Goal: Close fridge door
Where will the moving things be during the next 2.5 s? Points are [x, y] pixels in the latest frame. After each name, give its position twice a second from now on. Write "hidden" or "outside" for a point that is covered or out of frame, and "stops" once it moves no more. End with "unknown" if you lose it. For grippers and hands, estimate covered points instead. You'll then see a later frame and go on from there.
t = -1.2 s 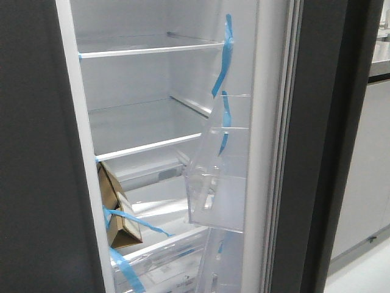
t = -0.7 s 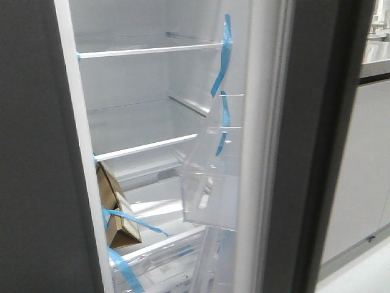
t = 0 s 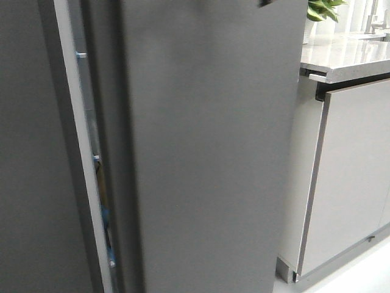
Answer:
dark gray fridge door: [198, 143] [187, 143] stops

